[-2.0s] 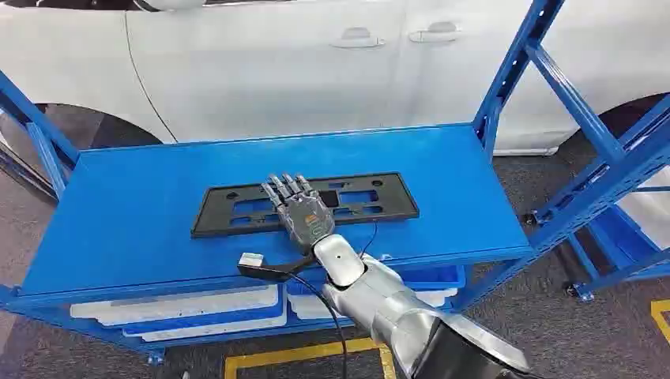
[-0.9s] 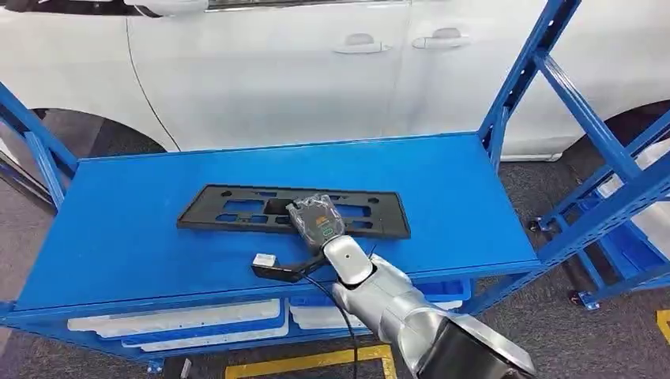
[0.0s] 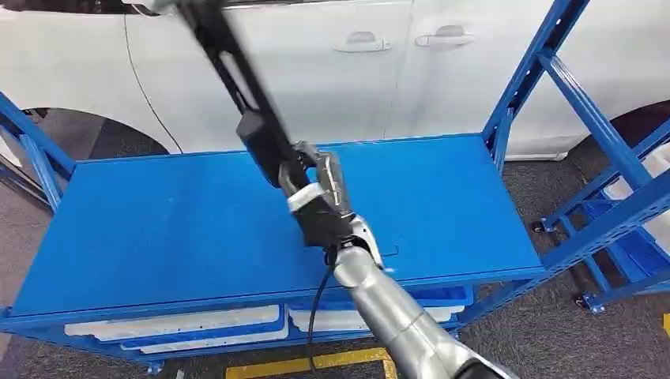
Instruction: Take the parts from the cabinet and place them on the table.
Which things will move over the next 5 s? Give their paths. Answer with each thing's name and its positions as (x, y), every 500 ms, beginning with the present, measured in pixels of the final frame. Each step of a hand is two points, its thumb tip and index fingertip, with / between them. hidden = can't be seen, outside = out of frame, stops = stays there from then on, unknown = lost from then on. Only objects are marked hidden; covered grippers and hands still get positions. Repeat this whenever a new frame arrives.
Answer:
black license plate holder: (270, 131) (461, 152) (471, 168) (480, 182) (480, 185) (476, 176) (469, 179) (463, 199) (470, 217) (474, 245) (480, 266)
right robot hand: (283, 168)/(296, 147) (447, 213)/(461, 182) (458, 234)/(474, 198) (464, 248)/(481, 212) (463, 250)/(482, 215) (460, 241)/(478, 206) (456, 242)/(474, 209) (452, 263)/(472, 232) (455, 284)/(478, 253) (463, 313)/(484, 281) (471, 338)/(491, 303)

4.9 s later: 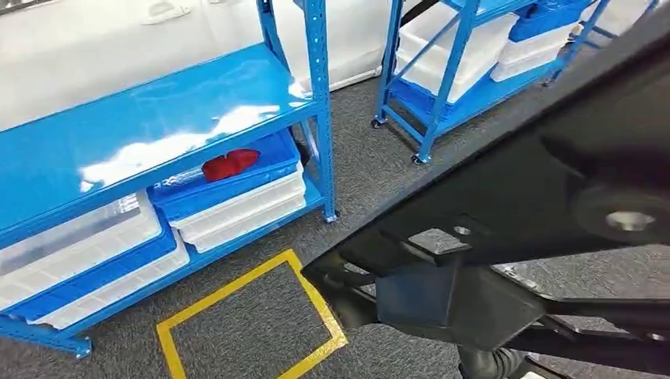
black license plate holder: (479, 264) (483, 275) (473, 239) (460, 209) (431, 183) (436, 187) (441, 190) (443, 204) (445, 221) (447, 238) (446, 213)
right robot hand: (470, 335)/(490, 300) (475, 348)/(494, 312) (463, 308)/(485, 274) (453, 281)/(476, 248) (419, 239)/(446, 224) (423, 243)/(451, 230) (426, 247)/(456, 235) (431, 263)/(461, 249) (435, 282)/(465, 266) (440, 302)/(469, 282) (440, 270)/(470, 259)

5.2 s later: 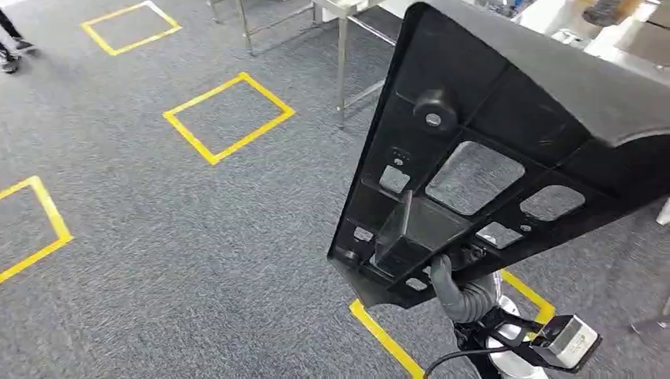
black license plate holder: (445, 203) (461, 203) (460, 204) (459, 204) (457, 205) (455, 201) (451, 197) (443, 201) (422, 198) (354, 206) (303, 209)
right robot hand: (440, 258)/(471, 250) (453, 260)/(486, 252) (453, 259)/(485, 252) (452, 259)/(485, 251) (450, 260)/(482, 253) (449, 258)/(480, 249) (445, 253)/(476, 245) (437, 254)/(466, 246) (425, 252)/(451, 241) (380, 257)/(396, 235) (340, 255)/(351, 230)

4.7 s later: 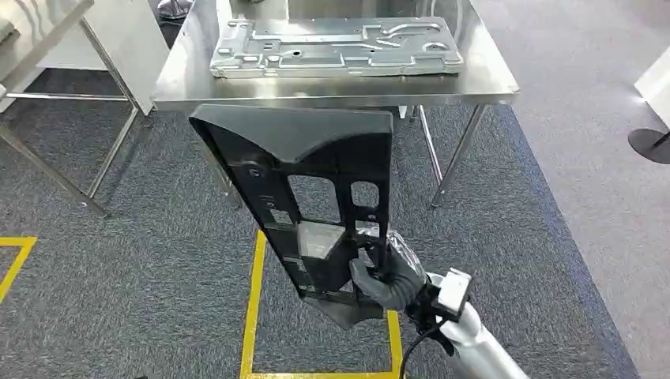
black license plate holder: (319, 215) (292, 205) (286, 194) (293, 197) (351, 183) (387, 186) (403, 188) (415, 186) (426, 184) (438, 182) (467, 168)
right robot hand: (355, 262)/(365, 235) (331, 251)/(342, 227) (325, 243)/(338, 221) (331, 245)/(344, 223) (369, 240)/(387, 225) (396, 246)/(419, 229) (405, 247)/(429, 233) (414, 245)/(441, 231) (423, 243)/(453, 229) (432, 241)/(465, 227) (458, 228)/(489, 213)

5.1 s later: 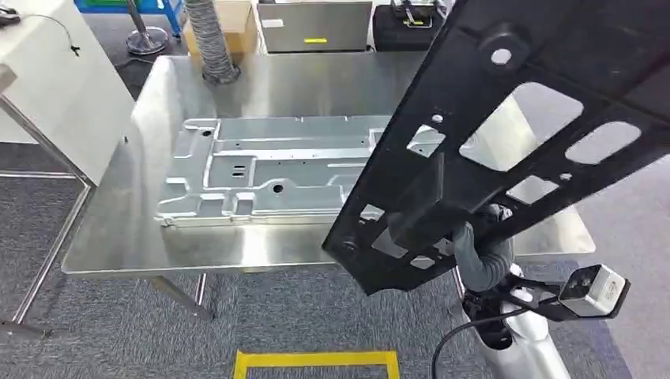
black license plate holder: (473, 165) (466, 150) (534, 65) (404, 104) (317, 142) (293, 179) (268, 216) (263, 228) (271, 225) (274, 218) (274, 208)
right robot hand: (463, 225)/(494, 210) (460, 214)/(489, 200) (527, 84)/(537, 49) (407, 118)/(402, 92) (329, 150)/(313, 127) (312, 178)/(292, 150) (296, 206)/(271, 174) (338, 201)/(323, 159) (419, 176)/(424, 120) outside outside

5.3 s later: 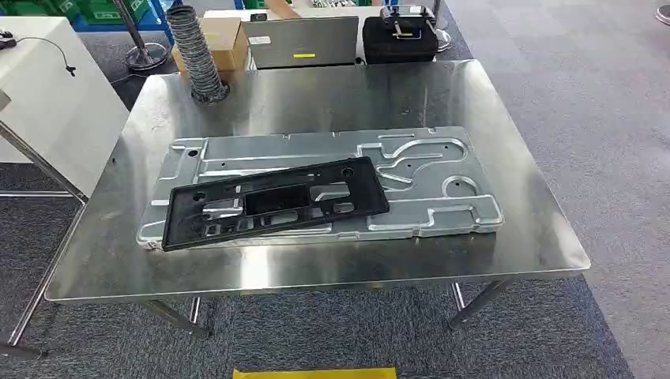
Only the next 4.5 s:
black license plate holder: (274, 202) (283, 170) (285, 142) (282, 118) (279, 94) (281, 72) (287, 53) (295, 41) stops

